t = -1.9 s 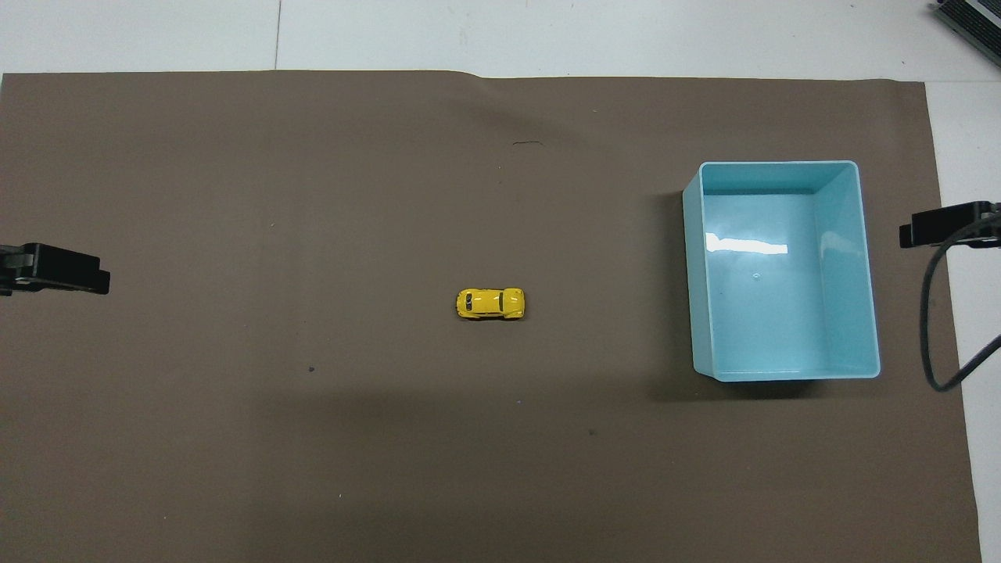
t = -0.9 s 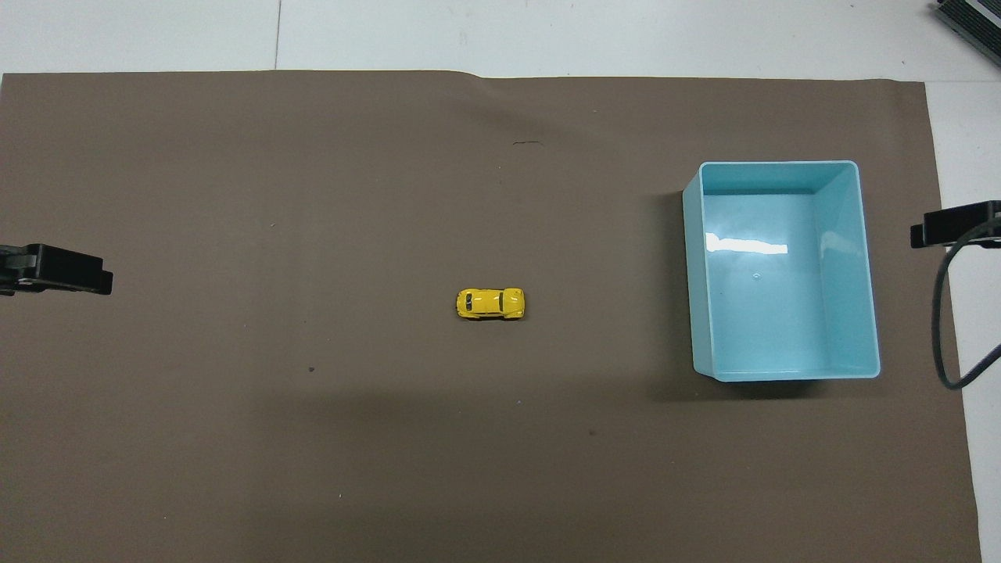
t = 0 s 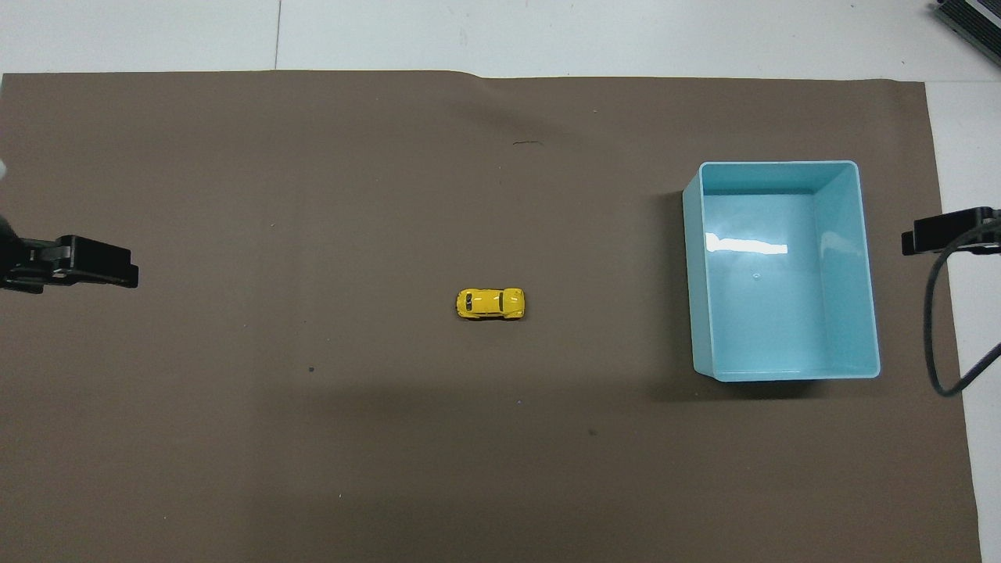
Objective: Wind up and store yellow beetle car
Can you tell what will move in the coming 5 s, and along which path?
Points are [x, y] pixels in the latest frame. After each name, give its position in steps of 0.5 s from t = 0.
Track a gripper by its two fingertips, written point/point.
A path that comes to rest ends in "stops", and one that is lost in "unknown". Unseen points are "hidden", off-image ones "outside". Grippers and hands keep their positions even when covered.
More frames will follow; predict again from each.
robot's left gripper: [145, 268]/[53, 277] [219, 230]/[144, 267] [264, 221]/[219, 287] [341, 227]/[329, 297] [425, 246]/[426, 306] [479, 275]/[479, 331] [478, 265]/[479, 320] [477, 269]/[480, 323] [477, 280]/[479, 313] [478, 285]/[479, 308] [471, 285]/[473, 308]

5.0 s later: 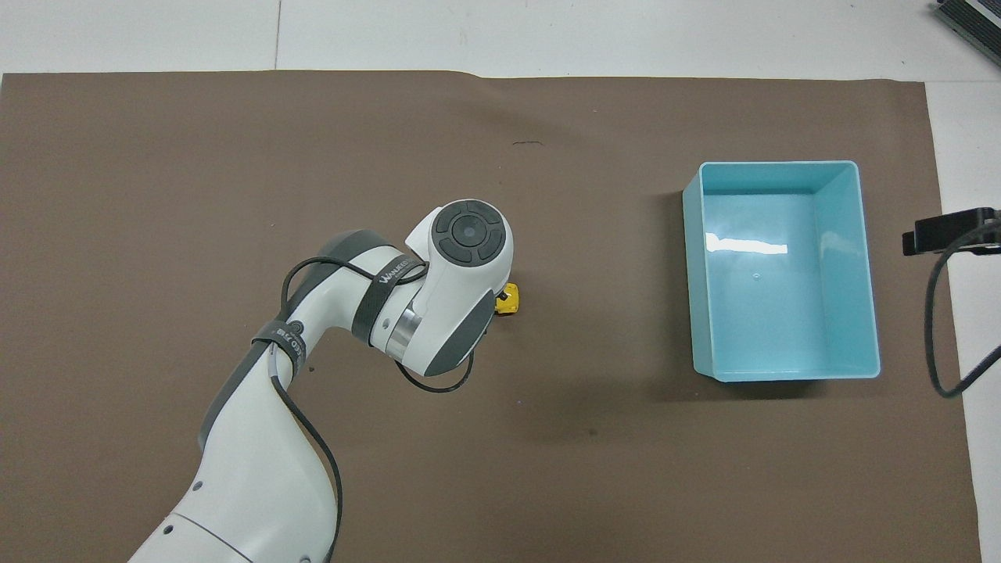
yellow beetle toy car: [485, 299] [472, 297] [441, 295] [401, 294] [393, 294] [519, 297] [614, 299] [652, 301] stops
robot's left gripper: [472, 285]/[473, 308] [442, 283]/[444, 305] [414, 280]/[416, 304] [384, 278]/[385, 305] [375, 273]/[375, 307] [365, 257]/[364, 313] [342, 240]/[337, 297] [295, 201]/[273, 264] [201, 204]/[143, 257] [152, 230]/[74, 251] [82, 253]/outside
robot's right gripper: outside/[914, 243] outside/[919, 243] outside/[919, 243] outside/[920, 243] outside/[921, 243] outside/[921, 243] outside/[922, 243] outside/[918, 243] outside/[914, 254] [919, 247]/[838, 282] [843, 248]/[790, 317]

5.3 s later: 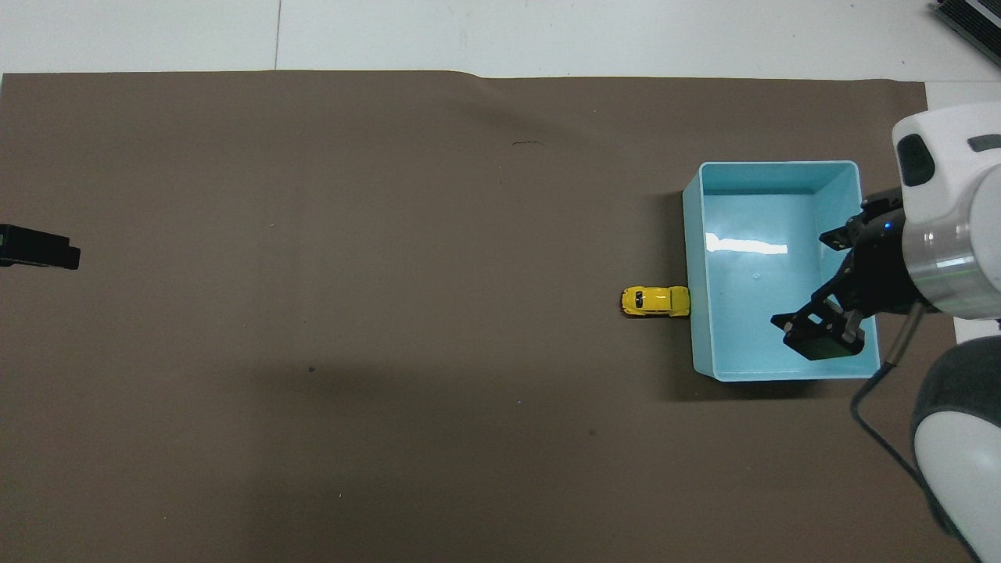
robot's left gripper: [49, 261]/outside [90, 273]/outside [71, 284]/outside [64, 282]/outside [32, 293]/outside [47, 279]/outside [64, 274]/outside [53, 272]/outside stops
robot's right gripper: [816, 238]/[782, 317] [746, 229]/[741, 307] [698, 225]/[706, 296] [677, 226]/[689, 292] [669, 239]/[681, 301] [667, 248]/[678, 308] [662, 255]/[671, 313] [658, 265]/[667, 321] [655, 270]/[662, 326] stops

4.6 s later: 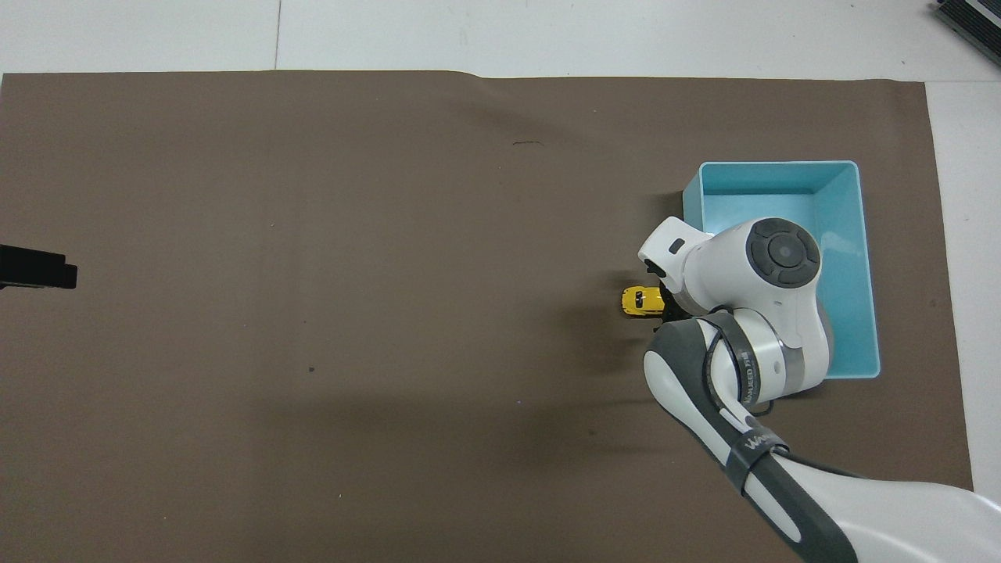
yellow beetle toy car: [655, 302] [655, 302] [655, 302] [655, 303] [650, 303] [635, 295] [628, 284] [629, 275] [667, 268] [690, 263] [750, 267]
robot's right gripper: [653, 272]/[659, 326] [651, 273]/[657, 327] [649, 277]/[655, 326] [646, 288]/[649, 315] [643, 288]/[646, 315] [625, 278]/[629, 306] [619, 266]/[622, 293] [621, 258]/[624, 287] [653, 254]/[655, 285] [719, 242]/[723, 274] [770, 242]/[776, 273]

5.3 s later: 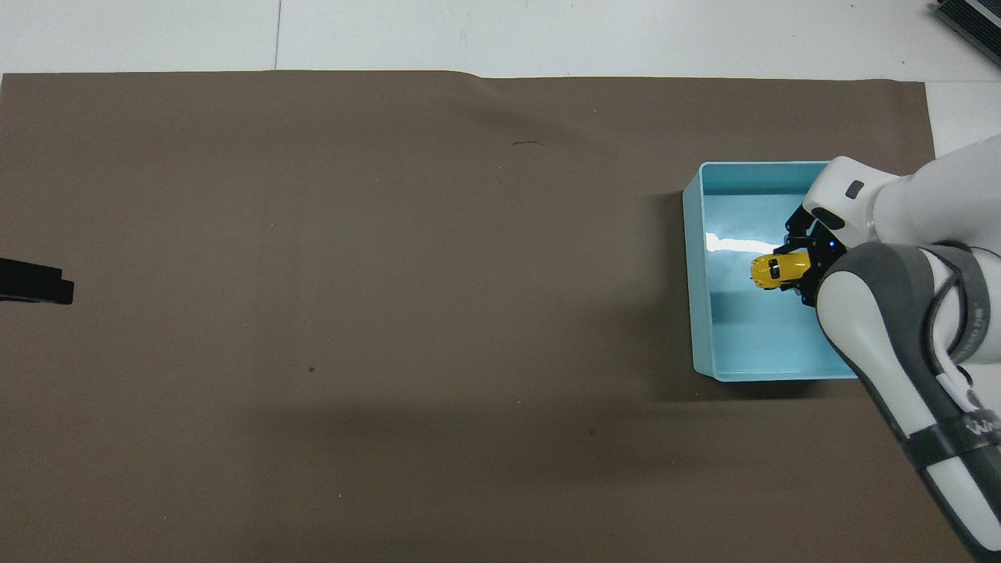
yellow beetle toy car: [788, 269] [791, 277] [788, 283] [783, 288] [777, 289] [768, 289] [763, 291] stops
robot's right gripper: [780, 252]/[787, 283] [784, 261]/[791, 291] [781, 267]/[787, 297] [776, 274]/[782, 303] [766, 274]/[771, 303] [758, 276]/[763, 303] [752, 278]/[757, 304] [752, 273]/[758, 310] [753, 264]/[763, 317] [760, 252]/[770, 306] [777, 242]/[789, 299]

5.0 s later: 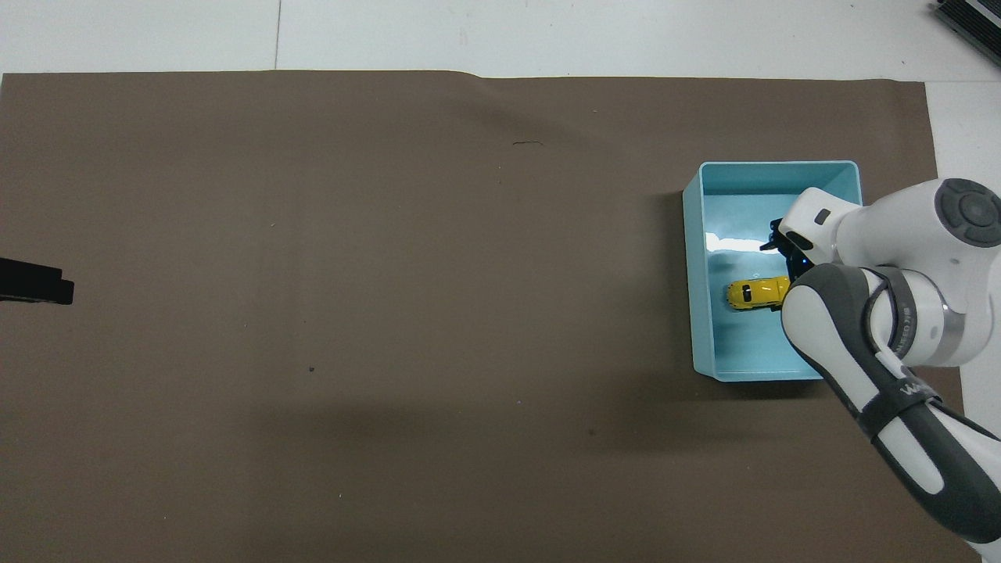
robot's right gripper: [777, 242]/[788, 299] [792, 228]/[803, 288] [817, 217]/[830, 282] [850, 222]/[864, 292] [850, 227]/[860, 299] [861, 230]/[860, 303] [918, 225]/[891, 300] [964, 233]/[902, 287] [989, 247]/[906, 276] [983, 256]/[893, 263] [972, 262]/[881, 265]

